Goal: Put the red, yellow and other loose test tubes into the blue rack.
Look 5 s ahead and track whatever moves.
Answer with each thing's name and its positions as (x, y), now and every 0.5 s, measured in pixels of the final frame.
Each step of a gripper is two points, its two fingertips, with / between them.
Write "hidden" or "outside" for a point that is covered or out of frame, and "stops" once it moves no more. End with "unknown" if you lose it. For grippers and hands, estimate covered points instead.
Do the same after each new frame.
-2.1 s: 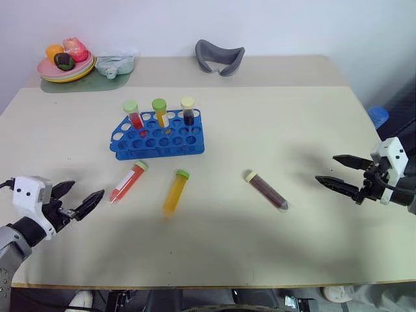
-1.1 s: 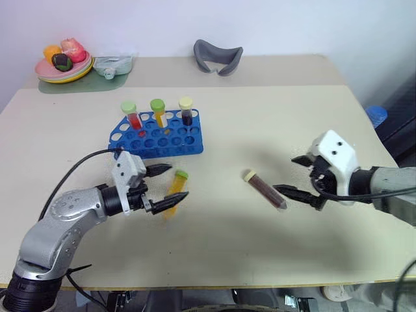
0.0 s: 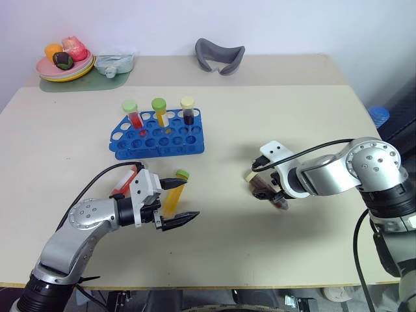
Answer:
dark brown test tube with cream cap: (266, 190) (266, 190) (266, 190) (264, 190) (257, 183) (221, 143) (184, 118) (179, 120) (177, 122) (178, 126) (182, 134)
blue test tube rack: (159, 135) (159, 135) (159, 135) (159, 135) (159, 135) (159, 135) (157, 136) (155, 136) stops
left gripper: (187, 181)/(200, 212) (185, 186)/(198, 216) (185, 184)/(198, 214) (184, 179)/(198, 209) (179, 173)/(194, 202) (151, 159)/(170, 181) (124, 144)/(150, 156) (125, 143)/(151, 154) (133, 147)/(158, 158) (136, 145)/(162, 157) (141, 147)/(166, 161)
right gripper: (267, 174)/(254, 194) (266, 179)/(255, 192) (264, 180)/(255, 191) (261, 179)/(252, 189) (255, 171)/(245, 181) (221, 130)/(210, 139) (186, 103)/(173, 111) (182, 105)/(168, 112) (180, 108)/(167, 115) (184, 107)/(167, 116) (208, 101)/(185, 122)

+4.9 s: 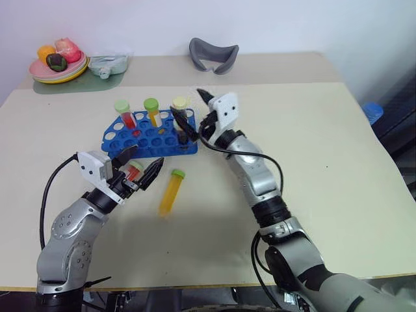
yellow test tube with green cap: (175, 193) (175, 193) (175, 193) (173, 191) (169, 189) (159, 188) (153, 190) (152, 191) (153, 192) (148, 172) (141, 148)
left gripper: (138, 145)/(163, 157) (149, 157)/(173, 172) (155, 168)/(178, 183) (162, 175)/(183, 187) (163, 176)/(179, 185) (157, 177)/(170, 184) (152, 178)/(164, 186) (151, 178)/(165, 189) (149, 177)/(171, 192) (142, 158)/(162, 169) (135, 134)/(154, 142)
right gripper: (197, 89)/(170, 107) (233, 132)/(219, 162) (241, 151)/(231, 183) (242, 161)/(235, 194) (240, 162)/(233, 195) (238, 162)/(231, 196) (236, 163)/(229, 197) (236, 164)/(228, 198) (235, 164)/(227, 198) (235, 162)/(227, 195) (236, 159)/(227, 193)

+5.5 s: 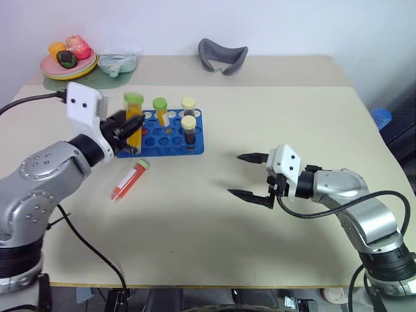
yellow test tube with green cap: (134, 123) (147, 116) (156, 123) (160, 122) (160, 122) (160, 122) (158, 130) (157, 135) stops
left gripper: (127, 111)/(145, 115) (136, 106)/(154, 107) (147, 115)/(163, 115) (150, 115)/(166, 115) (150, 115)/(166, 115) (150, 115)/(166, 115) (148, 121)/(166, 123) (106, 101)/(144, 108) (101, 131)/(134, 144) (111, 160)/(136, 176) (122, 165)/(141, 180)
right gripper: (237, 157)/(228, 190) (239, 144)/(223, 172) (239, 146)/(223, 174) (238, 147)/(222, 175) (236, 149)/(220, 177) (236, 148)/(220, 177) (235, 148)/(220, 177) (236, 149)/(221, 178) (234, 149)/(221, 179) (232, 150)/(219, 181) (229, 151)/(217, 182)

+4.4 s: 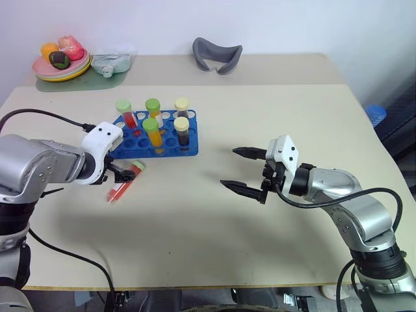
red test tube with pale green cap: (128, 181) (128, 181) (128, 181) (121, 185) (107, 152) (103, 120) (113, 123) (124, 125) (127, 132) (129, 135) (129, 135)
left gripper: (109, 159)/(135, 175) (122, 164)/(142, 180) (125, 170)/(138, 181) (118, 175)/(130, 184) (99, 144)/(116, 149) (91, 114)/(112, 114) (102, 117)/(121, 117) (112, 120)/(131, 121) (115, 119)/(137, 124) (83, 136)/(113, 141) (55, 161)/(89, 166)
right gripper: (232, 150)/(220, 181) (229, 151)/(218, 182) (229, 151)/(216, 182) (227, 152)/(214, 183) (227, 145)/(213, 175) (225, 142)/(210, 171) (224, 145)/(209, 174) (224, 148)/(209, 177) (224, 148)/(209, 177) (249, 146)/(233, 173) (281, 147)/(263, 170)

